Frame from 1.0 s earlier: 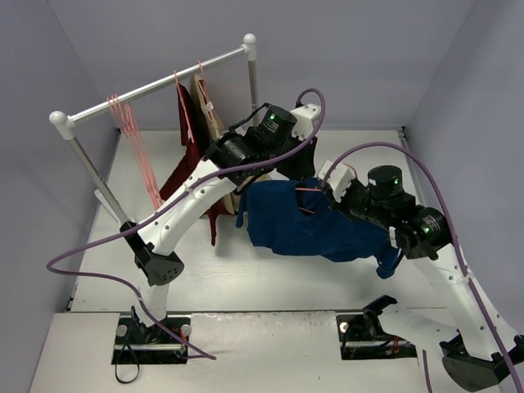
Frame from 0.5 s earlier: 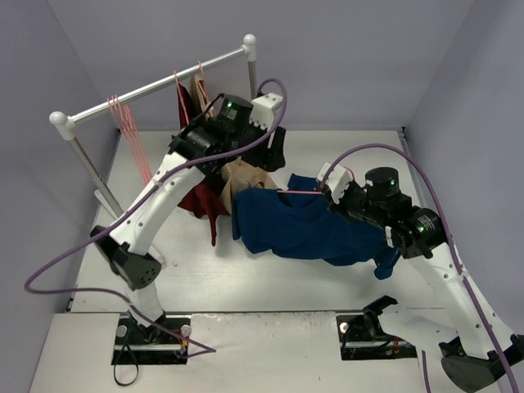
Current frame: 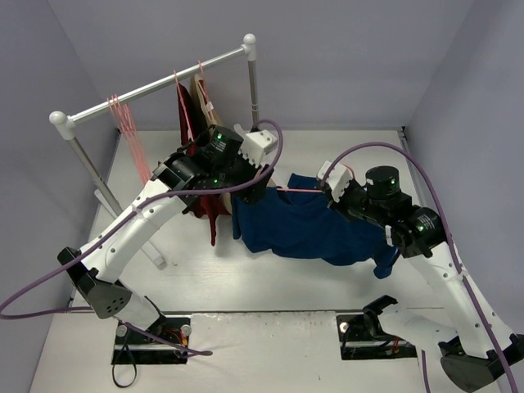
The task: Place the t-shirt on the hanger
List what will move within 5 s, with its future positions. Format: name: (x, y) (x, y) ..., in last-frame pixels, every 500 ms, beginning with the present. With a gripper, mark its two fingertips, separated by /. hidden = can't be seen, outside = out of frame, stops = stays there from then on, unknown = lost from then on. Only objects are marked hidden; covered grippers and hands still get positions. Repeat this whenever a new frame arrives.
blue t-shirt: (311, 226) (311, 225) (311, 224) (312, 222) (311, 221) (311, 219) (310, 219) (304, 218) (297, 197) (299, 130) (256, 185)
pink hanger: (318, 196) (318, 197) (318, 197) (319, 195) (318, 193) (318, 190) (320, 186) (315, 178) (310, 144) (292, 51) (255, 101)
left gripper: (244, 201)/(262, 199) (257, 206)/(269, 193) (270, 203)/(273, 195) (269, 202)/(271, 197) (270, 202)/(272, 197) (274, 200)/(277, 195) (282, 198)/(284, 192) (279, 193)/(282, 187) (276, 168)/(278, 161) (264, 99)/(268, 94) (243, 151)/(248, 148)
right gripper: (321, 194)/(324, 189) (319, 195)/(323, 190) (319, 195)/(323, 190) (320, 193)/(323, 188) (318, 191)/(321, 186) (319, 188)/(323, 183) (321, 192)/(327, 181) (325, 202)/(337, 178) (347, 200)/(362, 170) (398, 183)/(397, 143) (371, 191)/(368, 155)

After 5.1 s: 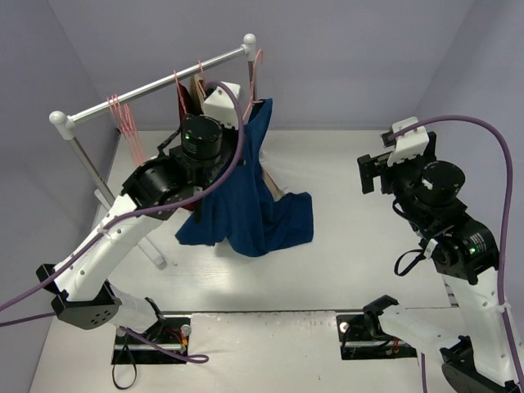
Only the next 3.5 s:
blue t-shirt: (247, 196) (254, 201) (261, 187) (260, 178) stops
pink hanger: (248, 111) (223, 97) (235, 83) (234, 89) (235, 96) stops
left gripper: (239, 161)/(244, 159) (225, 146)/(231, 145) (242, 120)/(246, 117) (237, 117)/(242, 114) (238, 121)/(243, 118) (204, 118)/(247, 111) (138, 166)/(162, 155) (100, 201)/(131, 195)
right gripper: (366, 192)/(362, 158) (360, 197)/(357, 162) (362, 201)/(359, 168) (363, 209)/(359, 176) (361, 213)/(357, 181) (371, 218)/(372, 185) (401, 228)/(412, 195) (406, 228)/(420, 196)

